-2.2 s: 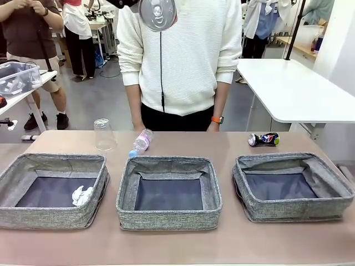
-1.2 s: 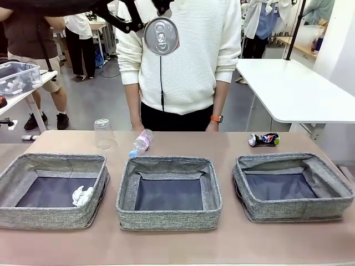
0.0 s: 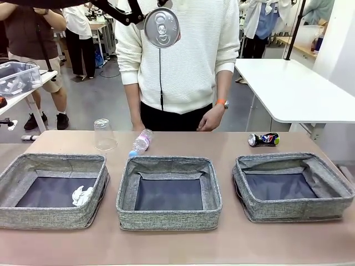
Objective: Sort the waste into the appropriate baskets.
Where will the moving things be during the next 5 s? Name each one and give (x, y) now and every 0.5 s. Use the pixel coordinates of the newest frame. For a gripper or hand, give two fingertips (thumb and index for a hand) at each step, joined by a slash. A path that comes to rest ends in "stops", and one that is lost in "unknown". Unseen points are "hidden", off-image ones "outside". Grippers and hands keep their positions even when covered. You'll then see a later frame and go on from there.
crushed red soda can: (163, 27) (163, 27) (163, 27) (202, 73) (261, 142) (285, 168) (285, 163) (280, 168) (276, 184) (282, 186) (284, 186)
hand on the left: (143, 136)/(139, 142) (144, 136)/(139, 142) (144, 136)/(140, 142) (144, 136)/(139, 142) (144, 136)/(139, 142) (144, 136)/(139, 142) (144, 136)/(140, 142) (144, 136)/(139, 142) (143, 136)/(139, 142) (140, 136)/(136, 143) (133, 136)/(128, 143)
hand on the right: (199, 128)/(197, 131) (225, 115)/(246, 127) (228, 117)/(251, 130) (229, 117)/(251, 130) (229, 117)/(251, 130) (230, 117)/(252, 131) (230, 117)/(252, 131) (230, 117)/(252, 132) (230, 117)/(252, 132) (221, 118)/(238, 131) (199, 127)/(203, 134)
robot's left gripper: (173, 27)/(159, 37) (173, 27)/(159, 37) (173, 27)/(159, 37) (200, 54)/(187, 63) (292, 157)/(278, 163) (293, 172)/(280, 173) (298, 165)/(285, 166) (291, 150)/(278, 153) (299, 147)/(274, 155) (300, 142)/(264, 152) (197, 100)/(162, 115)

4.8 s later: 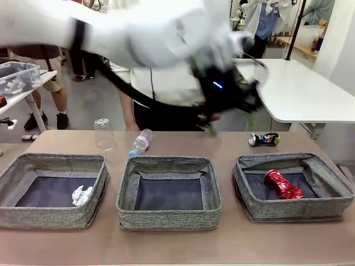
hand on the left: (137, 137)/(132, 143) (126, 136)/(121, 142) (127, 137)/(122, 143) (128, 137)/(123, 143) (131, 134)/(126, 140) (135, 131)/(130, 136) (127, 112)/(118, 118) (130, 110)/(115, 117) stops
hand on the right: (201, 121)/(205, 130) (196, 135)/(200, 141) (193, 136)/(198, 142) (195, 136)/(199, 142) (198, 136)/(202, 142) (202, 135)/(206, 141) stops
robot's left gripper: (253, 125)/(217, 135) (99, 83)/(69, 110) outside outside outside outside outside outside outside (50, 91)/(52, 105) (56, 85)/(57, 97)

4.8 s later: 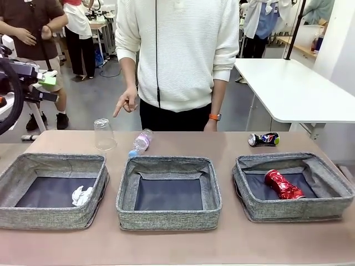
clear plastic cup: (104, 135) (104, 135) (104, 135) (104, 135) (106, 135) (106, 135) (109, 136) (111, 137) (112, 137) (98, 131) (74, 122)
hand on the left: (132, 109)/(114, 117) (132, 110)/(115, 118) (132, 110)/(115, 118) (132, 110)/(115, 119) (132, 111)/(116, 120) (132, 112)/(116, 121) (132, 112)/(116, 122) (131, 112)/(116, 122) (131, 112)/(116, 122) (130, 117)/(117, 126) (129, 125)/(120, 132)
hand on the right: (204, 135)/(208, 141) (204, 135)/(208, 141) (204, 135)/(208, 141) (204, 135)/(208, 141) (204, 135)/(208, 141) (204, 135)/(208, 141) (204, 135)/(208, 141) (203, 135)/(207, 141) (202, 135)/(206, 141) (200, 135)/(204, 141) (197, 135)/(201, 141)
robot's left gripper: (56, 84)/(57, 97) (67, 102)/(65, 99) (75, 124)/(70, 111) (81, 130)/(76, 119) (94, 133)/(89, 124) (101, 136)/(98, 127) (109, 139)/(107, 129) (112, 138)/(110, 129) (114, 136)/(113, 132) (113, 134)/(113, 133) (101, 128)/(101, 128)

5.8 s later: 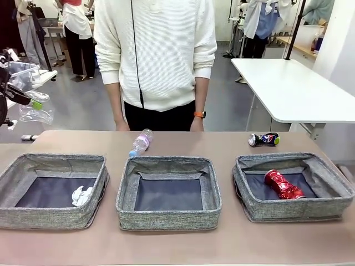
clear plastic cup: (36, 108) (34, 112) (31, 115) (42, 106) (107, 98) (128, 95) (128, 77) (132, 61) (138, 45) (144, 38) (149, 36)
hand on the left: (128, 137)/(123, 143) (133, 137)/(128, 143) (137, 136)/(132, 142) (146, 136)/(141, 142) (150, 136)/(145, 142) (151, 136)/(146, 142) (150, 136)/(145, 142) (149, 136)/(144, 142) stops
hand on the right: (191, 135)/(195, 141) (196, 135)/(200, 141) (200, 135)/(204, 141) (207, 136)/(211, 142) (210, 135)/(214, 141) (209, 135)/(213, 141) stops
robot's left gripper: (50, 105)/(50, 105) (50, 105)/(50, 105) (37, 113)/(37, 113) (44, 108)/(44, 108) (115, 94)/(115, 94) (137, 93)/(137, 93) (136, 80)/(136, 80) (133, 67)/(132, 67) (142, 42)/(141, 42) (156, 34)/(156, 35) (158, 34)/(157, 34)

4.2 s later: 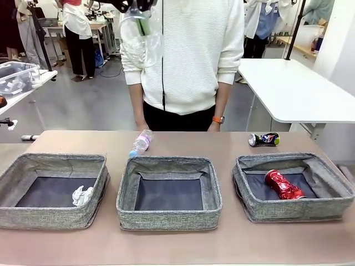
clear plastic cup: (141, 39) (146, 37) (151, 35) (151, 35) (151, 35) (151, 35) (152, 35) (159, 34) (158, 81) (157, 127) (159, 166)
hand on the left: (148, 136)/(143, 142) (147, 137)/(142, 143) (146, 137)/(141, 143) (149, 135)/(144, 141) (161, 127)/(157, 134) (170, 123)/(166, 134) (170, 126)/(163, 139) stops
robot's left gripper: (148, 36)/(147, 36) (159, 35)/(159, 36) (158, 34)/(157, 34) (158, 34)/(157, 34) (158, 34)/(157, 34) (158, 34)/(157, 34) (158, 34)/(157, 34) (164, 33)/(164, 33) (168, 76)/(168, 76) (155, 161)/(155, 161) (160, 157)/(160, 157)

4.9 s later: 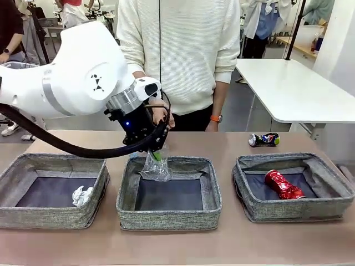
clear plastic cup: (156, 165) (170, 174) (184, 183) (186, 186) stops
hand on the left: (169, 126)/(162, 139) (168, 126)/(161, 139) (168, 126)/(161, 139) (157, 127)/(151, 136) (136, 134)/(131, 140) (127, 137)/(123, 143) (131, 137)/(127, 143) (138, 136)/(134, 142) (144, 127)/(138, 136) (149, 115)/(141, 128) (152, 108)/(143, 123)
hand on the right: (206, 135)/(210, 141) (205, 135)/(209, 141) (205, 135)/(209, 141) (200, 135)/(204, 141) (193, 135)/(197, 141) (191, 136)/(195, 142) (194, 136)/(197, 142) (198, 136)/(202, 142) stops
robot's left gripper: (159, 159)/(159, 159) (163, 159)/(154, 160) (168, 156)/(148, 157) (175, 148)/(148, 154) (95, 81)/(96, 105) (14, 73)/(28, 104) (12, 79)/(25, 109) stops

